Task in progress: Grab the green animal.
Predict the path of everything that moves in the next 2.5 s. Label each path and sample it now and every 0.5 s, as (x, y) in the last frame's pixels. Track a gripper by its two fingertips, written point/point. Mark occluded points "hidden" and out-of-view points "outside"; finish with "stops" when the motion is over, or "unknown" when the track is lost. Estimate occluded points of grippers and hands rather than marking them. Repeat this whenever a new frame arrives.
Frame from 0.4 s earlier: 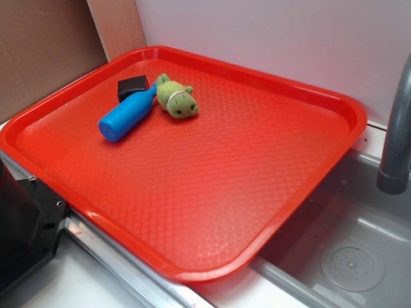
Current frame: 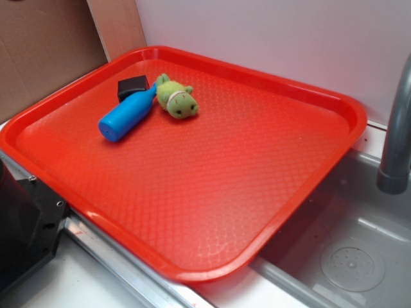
green plush animal: (176, 98) (176, 98) (176, 98) (177, 96) (178, 93) (179, 90)
blue plastic bottle: (127, 116) (127, 116) (127, 116) (125, 114) (121, 111) (118, 109)
robot's right gripper: outside (47, 2)/outside (104, 28)/(156, 11) (139, 91)/(184, 74) (160, 109)/(198, 93) (168, 107)/(193, 98)

